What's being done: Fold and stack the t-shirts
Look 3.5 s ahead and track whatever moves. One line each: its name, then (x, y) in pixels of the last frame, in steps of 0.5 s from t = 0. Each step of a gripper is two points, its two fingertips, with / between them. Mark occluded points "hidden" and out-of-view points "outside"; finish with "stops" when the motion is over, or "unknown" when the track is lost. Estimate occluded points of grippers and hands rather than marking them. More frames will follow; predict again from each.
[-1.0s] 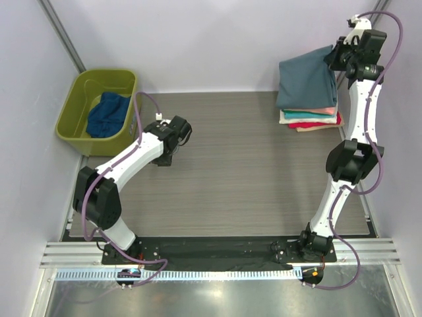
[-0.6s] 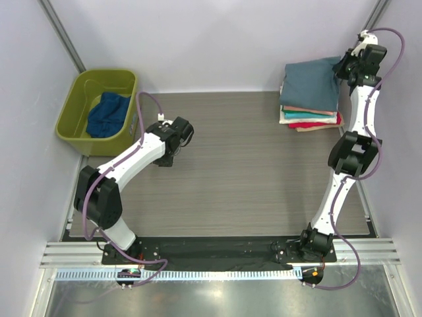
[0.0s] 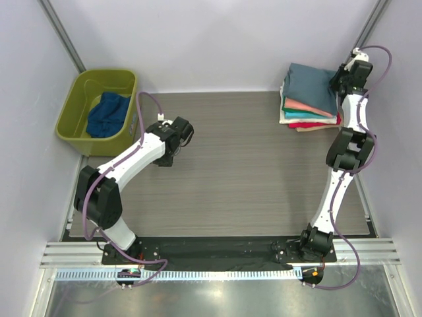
robot's left gripper: (149, 163)/(159, 164) (149, 162)/(159, 164) (148, 161)/(159, 162) (147, 159)/(159, 160) (131, 153)/(158, 150) (119, 155)/(146, 148) (113, 152)/(140, 144) (111, 153)/(138, 145)
robot's right gripper: (331, 81)/(334, 82) (330, 87)/(347, 95) (340, 89)/(359, 103) (314, 101)/(331, 116) (237, 165)/(254, 169) (223, 179)/(239, 178) (218, 180)/(234, 182) (214, 180)/(229, 181)

